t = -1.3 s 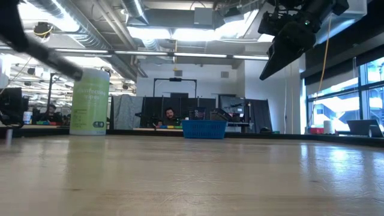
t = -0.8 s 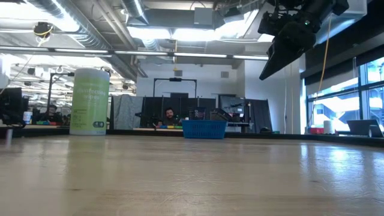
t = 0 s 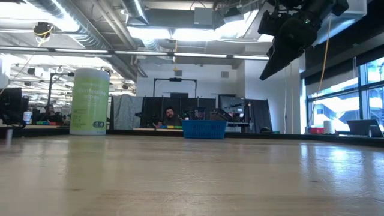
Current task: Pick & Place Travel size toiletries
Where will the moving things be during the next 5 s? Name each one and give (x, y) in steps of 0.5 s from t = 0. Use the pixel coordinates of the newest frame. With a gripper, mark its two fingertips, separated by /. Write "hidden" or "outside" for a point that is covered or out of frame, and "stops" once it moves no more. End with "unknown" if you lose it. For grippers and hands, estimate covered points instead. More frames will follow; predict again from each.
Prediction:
robot's left gripper: outside outside outside outside outside outside (127, 33)/(127, 33) (182, 51)/(182, 51) (132, 51)/(132, 51) (108, 51)/(108, 51) (98, 60)/(98, 60)
robot's right gripper: (262, 77)/(260, 79) (262, 76)/(260, 79) (262, 77)/(260, 79) (262, 76)/(260, 79) (262, 76)/(260, 79) (260, 74)/(258, 77) (249, 61)/(249, 61) (261, 87)/(261, 87) (270, 63)/(270, 63) (288, 60)/(288, 60) (301, 54)/(301, 54)

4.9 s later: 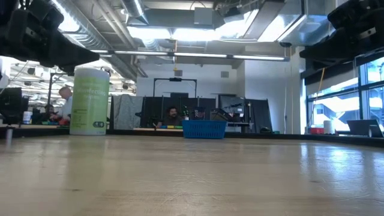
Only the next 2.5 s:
robot's right gripper: (300, 55)/(300, 55) (304, 64)/(304, 64) (298, 72)/(297, 72) stops

